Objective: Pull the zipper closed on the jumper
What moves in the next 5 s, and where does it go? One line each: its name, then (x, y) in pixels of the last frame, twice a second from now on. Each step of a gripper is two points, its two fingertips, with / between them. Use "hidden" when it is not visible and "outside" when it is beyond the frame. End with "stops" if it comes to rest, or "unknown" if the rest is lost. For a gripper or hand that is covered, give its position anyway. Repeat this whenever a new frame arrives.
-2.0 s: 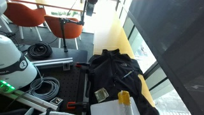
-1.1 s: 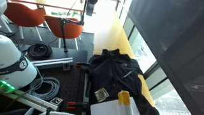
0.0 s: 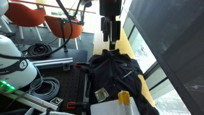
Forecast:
gripper: (112, 49)/(106, 42) (116, 69)/(111, 58) (120, 86)/(114, 75) (124, 84)/(117, 74) (122, 83)/(116, 74) (120, 88)/(114, 79) (118, 90)/(112, 81) (120, 89)/(114, 80) (121, 89)/(115, 80) (121, 93)/(115, 84) (121, 92)/(115, 83)

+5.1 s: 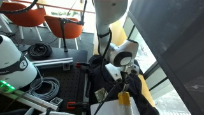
gripper: (121, 92)/(115, 83) (120, 89)/(114, 80) (117, 89)/(113, 80) (119, 90)/(115, 80) (118, 88)/(114, 79) (118, 88)/(114, 79) (117, 89)/(113, 80) (116, 89)/(113, 81) (115, 87)/(114, 84) (115, 85)/(115, 84) (114, 83)/(114, 82)

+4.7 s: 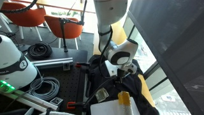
black zipper pull: (115, 85) (114, 81) (114, 77) (113, 73) (113, 69) (112, 64) (112, 60) (111, 57) (111, 55) stops
gripper: (115, 84)/(115, 83) (114, 81)/(114, 81) (114, 78)/(114, 77) (114, 73)/(114, 72) (114, 68)/(114, 68) (114, 64)/(113, 64) (113, 60)/(112, 59) (113, 57)/(112, 57) (113, 54)/(112, 53) (112, 51)/(112, 50) (114, 50)/(112, 49)

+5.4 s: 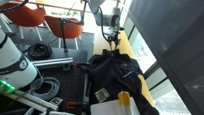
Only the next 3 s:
gripper: (116, 48)/(112, 46) (121, 45)/(113, 42) (125, 43)/(118, 39) (131, 46)/(123, 40) (133, 52)/(123, 42) (128, 53)/(119, 43) (128, 53)/(119, 43)

